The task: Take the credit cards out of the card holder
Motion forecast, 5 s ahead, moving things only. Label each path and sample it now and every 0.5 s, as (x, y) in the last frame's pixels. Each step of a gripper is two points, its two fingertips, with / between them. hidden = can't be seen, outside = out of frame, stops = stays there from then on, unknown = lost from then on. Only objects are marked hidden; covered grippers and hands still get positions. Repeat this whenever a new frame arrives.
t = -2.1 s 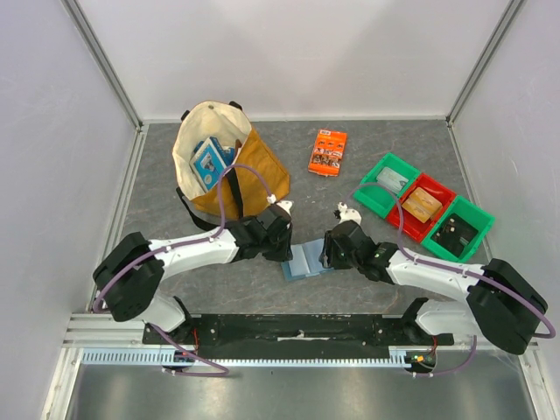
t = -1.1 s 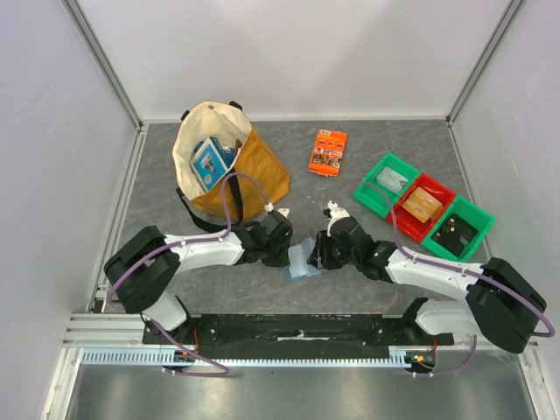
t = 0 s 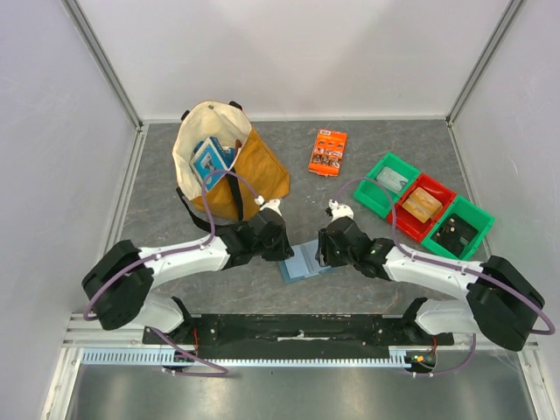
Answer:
robot's left gripper: (292, 253)/(292, 253) (288, 264)/(288, 264) (290, 265)/(290, 265) (278, 262)/(279, 261) (291, 253)/(293, 253) (290, 265)/(290, 265) stops
robot's right gripper: (317, 256)/(329, 254) (317, 261)/(327, 259) (305, 264)/(313, 262) (287, 266)/(295, 262) (316, 252)/(327, 250) (320, 260)/(329, 258) (317, 260)/(325, 259) (320, 258)/(329, 256) (323, 260)/(331, 259) (321, 262)/(328, 261) (314, 260)/(320, 259)

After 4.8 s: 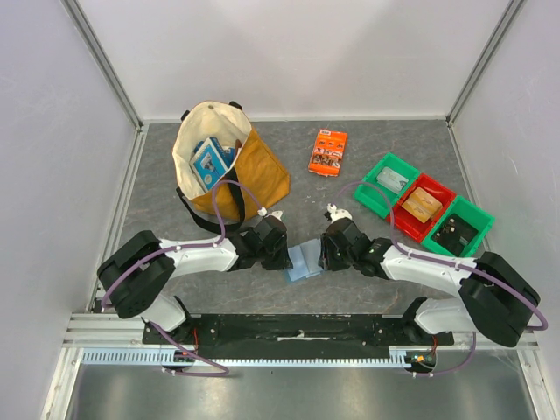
blue card holder: (310, 260) (310, 260) (310, 261) (309, 262) (308, 262) (307, 262) (305, 262) (304, 263) (302, 265) stops
black credit card: hidden hidden hidden (318, 256) (318, 255) (316, 256) (314, 257) (312, 258) (309, 259) stops
robot's left gripper: (291, 266)/(291, 266) (291, 266)/(291, 266) (281, 263)/(283, 263) (294, 250)/(296, 250) (302, 256)/(309, 254) (304, 259)/(310, 257) (305, 260)/(310, 258) (303, 261)/(304, 261) (303, 263)/(303, 263) (303, 262)/(303, 262) (298, 264)/(301, 263)
robot's right gripper: (319, 263)/(326, 262) (307, 257)/(314, 256) (289, 275)/(298, 271) (312, 244)/(320, 242) (326, 253)/(331, 252) (325, 255)/(325, 255) (323, 257)/(323, 257) (320, 257)/(320, 257) (320, 257)/(321, 257) (317, 252)/(318, 252) (315, 256)/(315, 256)

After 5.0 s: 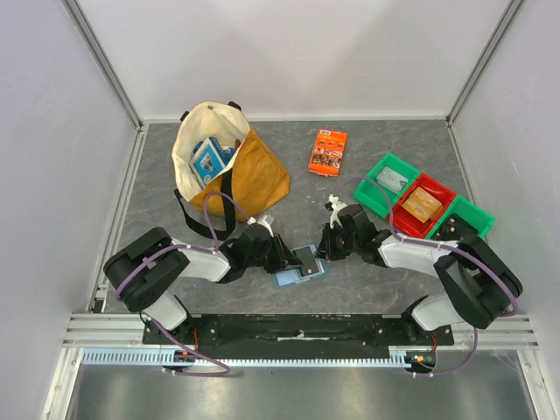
black credit card: (306, 262) (305, 262) (298, 264) (292, 266) (292, 266) (292, 266) (292, 266) (286, 263) (284, 253) (289, 251) (293, 248)
robot's left gripper: (298, 264)/(301, 263) (298, 264)/(298, 264) (290, 267)/(290, 267) (283, 269)/(283, 269) (284, 269)/(284, 269) (285, 269)/(285, 269) (286, 268)/(289, 266) (285, 264)/(285, 264) (281, 248)/(281, 248) (285, 248)/(285, 248) (292, 253)/(292, 253)
robot's right gripper: (315, 256)/(316, 256) (315, 256)/(315, 256) (314, 255)/(314, 255) (316, 255)/(316, 255) (315, 249)/(316, 249) (303, 263)/(303, 263) (301, 263)/(301, 263) (304, 262)/(304, 262) (304, 247)/(311, 241) (305, 240)/(310, 228) (300, 249)/(301, 243)

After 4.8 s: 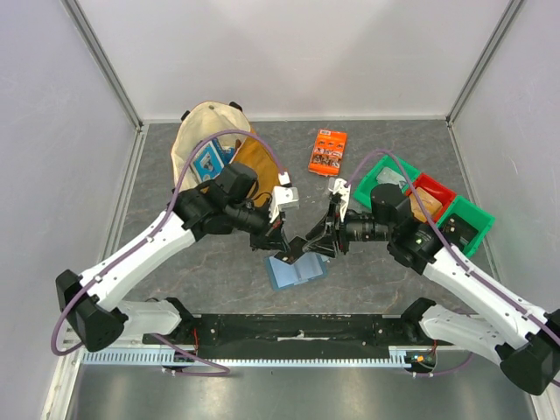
black credit card: (292, 250) (294, 243) (296, 235) (297, 228) (298, 226) (299, 236) (299, 244) (303, 238) (325, 218) hidden (460, 241)
robot's left gripper: (290, 249)/(290, 249) (292, 250)/(292, 252) (268, 215)/(283, 229) (288, 218)/(294, 226) (292, 226)/(292, 226) (292, 242)/(292, 242) (292, 245)/(292, 245) (291, 245)/(291, 245) (255, 210)/(271, 221) (210, 210)/(231, 216) (200, 213)/(221, 219)
robot's right gripper: (303, 247)/(305, 238) (299, 251)/(299, 251) (301, 233)/(301, 233) (304, 222)/(304, 222) (305, 226)/(311, 217) (301, 229)/(304, 210) (303, 243)/(304, 231) (307, 242)/(307, 242) (327, 223)/(327, 223) (417, 216)/(417, 216) (462, 225)/(462, 225)

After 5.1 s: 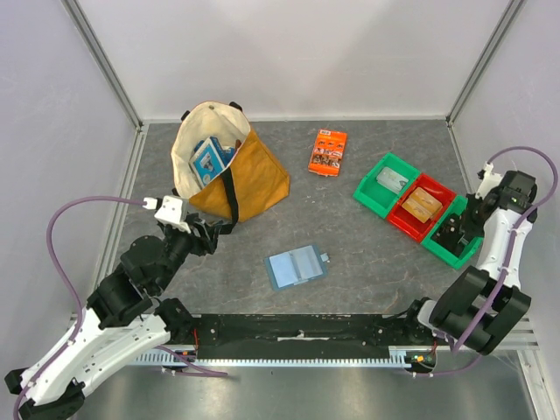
black credit card: (460, 241) (455, 236) (452, 233) hidden hidden (453, 234) stops
robot's left gripper: (200, 213)/(222, 219) (202, 213)/(224, 219) (203, 214)/(225, 220) (209, 215)/(231, 221) (235, 225)/(253, 232) (268, 251)/(282, 254) (278, 265)/(281, 266) (278, 270)/(279, 270) (280, 269)/(281, 269) (279, 270)/(280, 270) (269, 269)/(274, 269)
robot's right gripper: (462, 230)/(462, 230) (448, 233)/(448, 233) (450, 233)/(458, 238) (444, 197)/(467, 208) (369, 207)/(391, 210) (309, 246)/(326, 240) (305, 256)/(317, 251) (308, 261)/(318, 257) (305, 263)/(307, 262) (284, 271)/(288, 269) (296, 254)/(305, 249)

